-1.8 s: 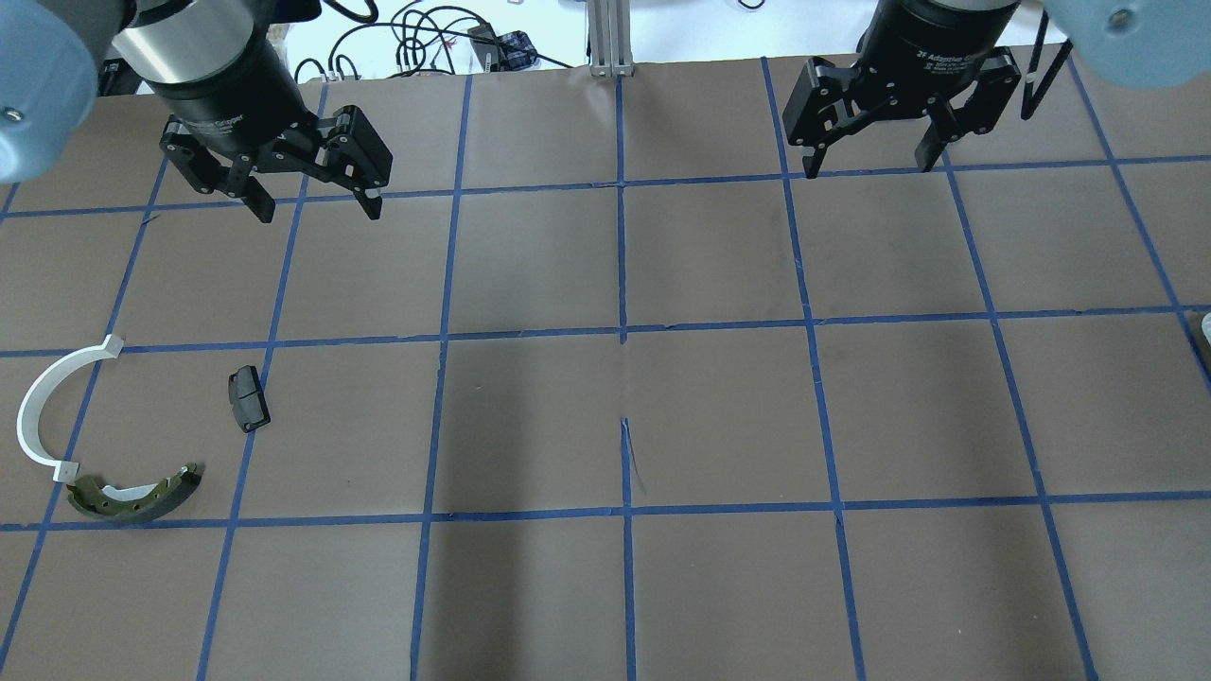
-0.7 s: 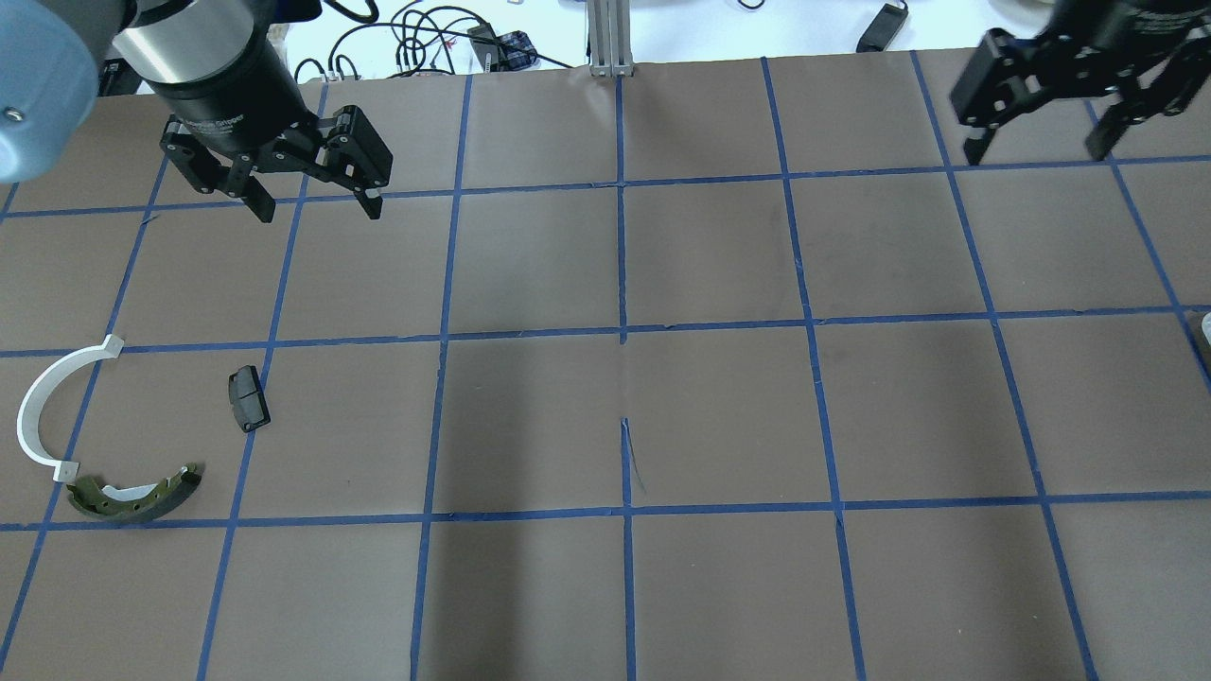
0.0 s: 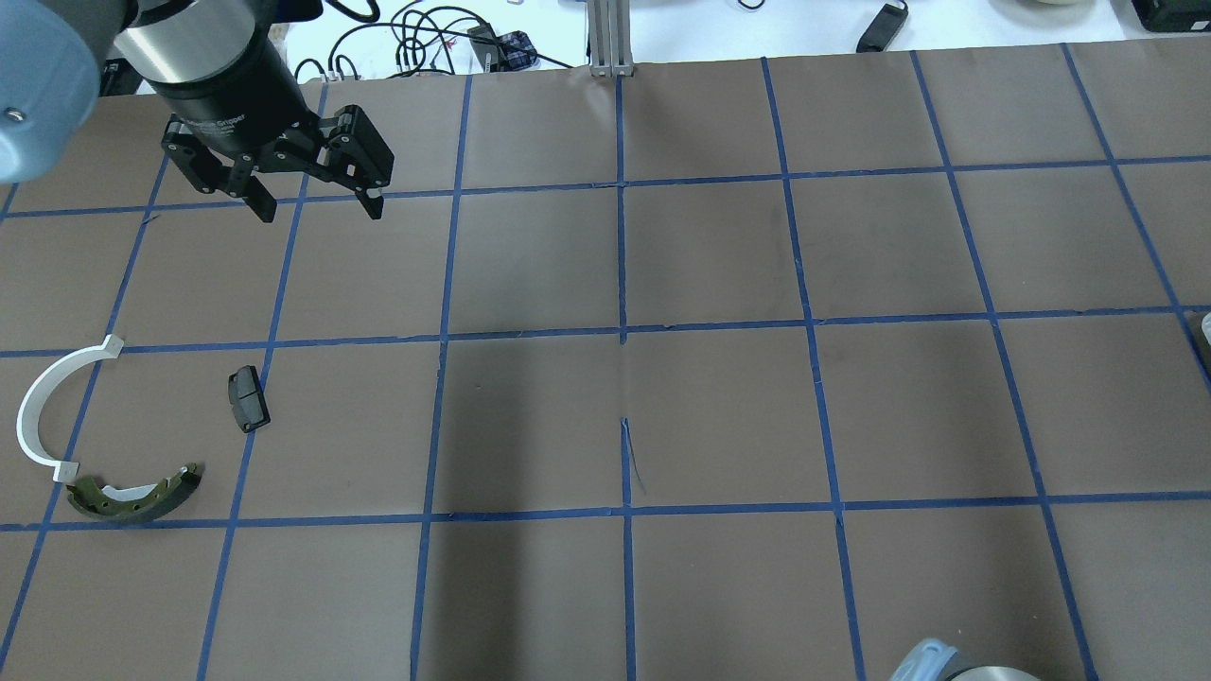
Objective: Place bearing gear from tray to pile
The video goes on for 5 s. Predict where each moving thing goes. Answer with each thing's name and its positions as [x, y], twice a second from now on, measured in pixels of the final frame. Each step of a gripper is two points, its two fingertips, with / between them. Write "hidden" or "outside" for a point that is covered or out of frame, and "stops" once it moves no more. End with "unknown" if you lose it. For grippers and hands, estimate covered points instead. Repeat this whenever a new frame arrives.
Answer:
small black bearing gear: hidden hidden hidden hidden hidden hidden hidden hidden [975, 293] [714, 301] [628, 332]
robot's right gripper: outside outside outside outside outside outside outside [1191, 318]/[1200, 303] [934, 290]/[952, 282] [696, 294]/[716, 293] [616, 329]/[634, 331]

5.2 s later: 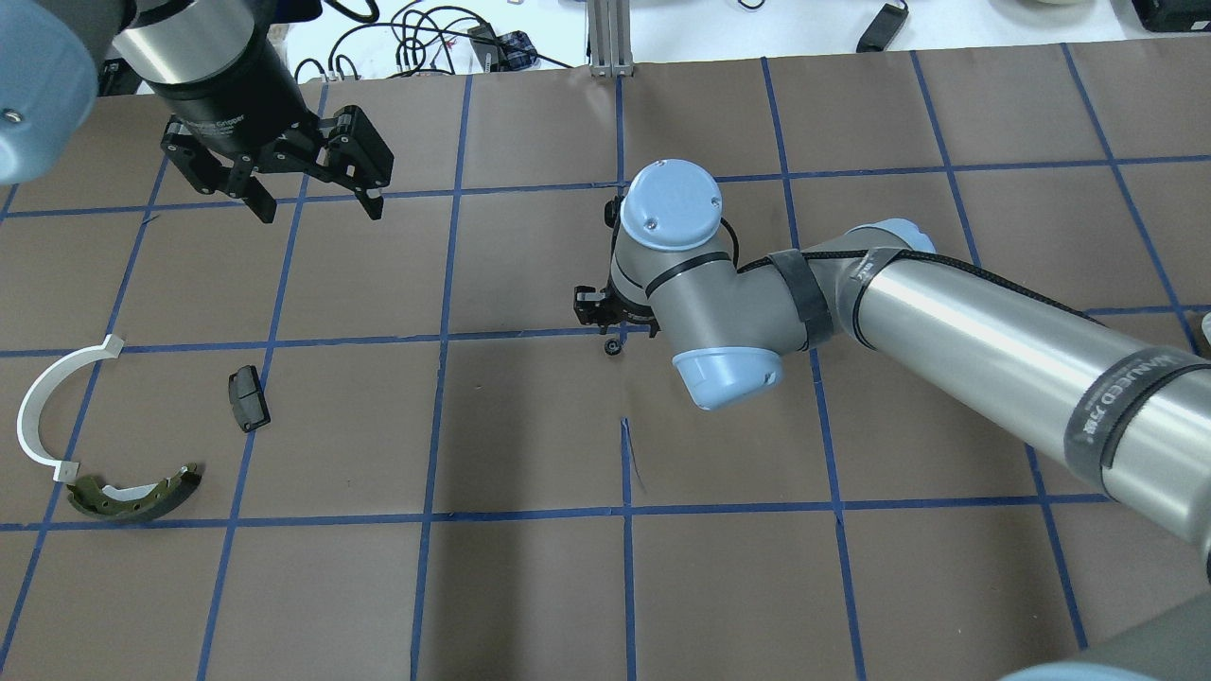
small black bearing gear: [613, 346] [613, 346] [613, 346] [613, 346] [613, 346] [613, 346] [614, 344] [571, 327] [446, 311] [313, 340] [187, 369]
robot's left gripper: [277, 216]/[375, 212] [324, 222]/[419, 217] [497, 247]/[579, 240] [586, 316]/[656, 312] [591, 345]/[657, 343] [590, 352]/[649, 350] [593, 348]/[623, 348] [563, 325]/[580, 325] [404, 300]/[421, 302] [223, 323]/[240, 325] [174, 369]/[190, 371]
robot's right gripper: [612, 325]/[651, 328] [737, 261]/[815, 252] [1010, 241]/[1101, 215] outside outside outside outside outside outside outside outside

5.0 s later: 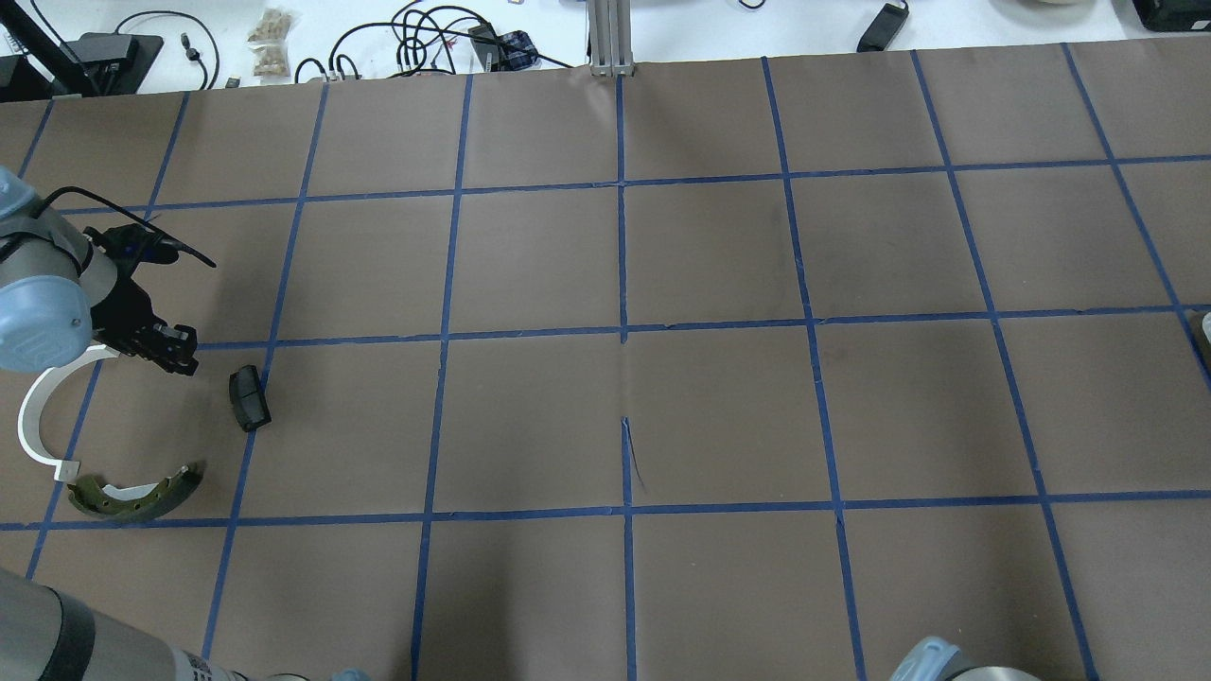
small black bearing gear: hidden hidden [731, 287] [654, 316] [587, 340] [587, 340] [587, 340] [587, 340] [584, 338] [556, 325] [386, 297]
robot's left gripper: [173, 367]/[189, 369] [147, 354]/[197, 361] [152, 274]/[215, 286] [232, 249]/[297, 256] [302, 250]/[371, 251] [450, 274]/[521, 269] [543, 315]/[610, 318] [560, 333]/[622, 340] [577, 341]/[602, 343] [560, 328]/[570, 329] [385, 289]/[395, 289]
robot's right gripper: outside [962, 287]/[986, 289] [689, 290]/[708, 296] [596, 331]/[615, 337] [631, 257]/[702, 272] [766, 206]/[861, 212] [822, 231]/[931, 225] [823, 236]/[931, 227] [820, 228]/[928, 219] stops

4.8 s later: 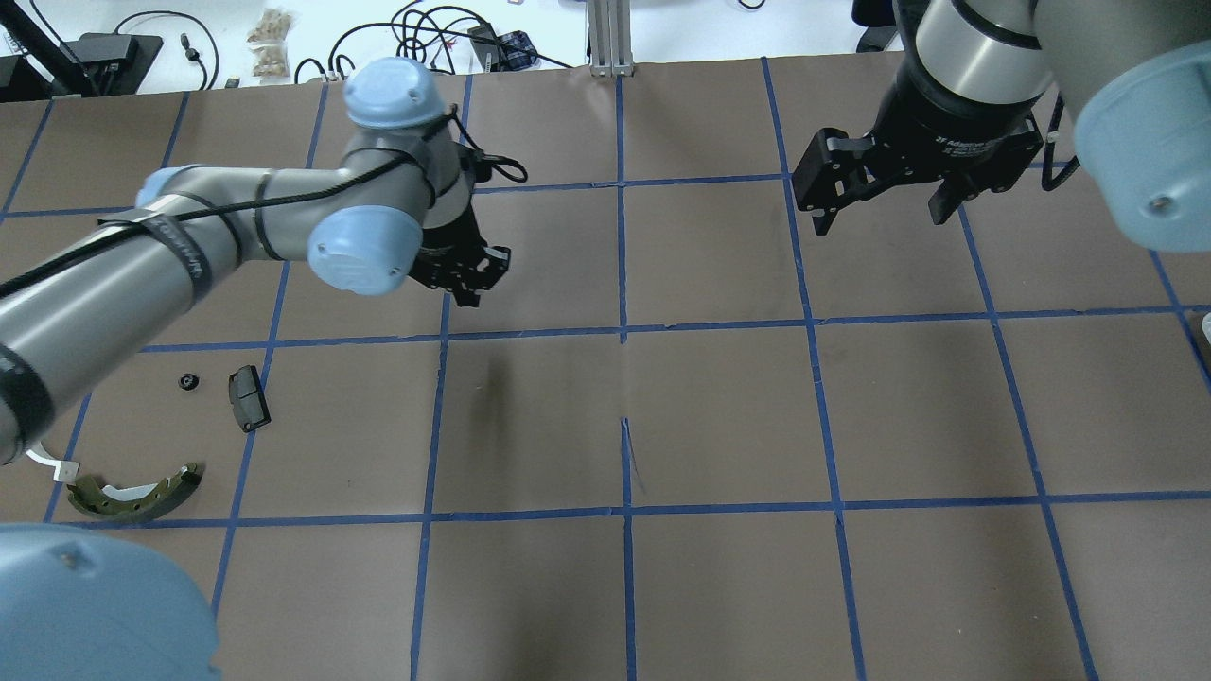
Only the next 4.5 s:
small black bearing gear: [467, 301] [245, 298] [145, 337] [157, 373] [166, 374] stops
robot's left gripper: [459, 300]/[469, 301] [226, 299]/[236, 300] [130, 352]/[139, 353] [137, 371]/[150, 372] [122, 358]/[167, 361] [156, 273]/[226, 281] [268, 212]/[353, 218] [285, 235]/[384, 234] [241, 249]/[343, 242] [261, 240]/[363, 236]

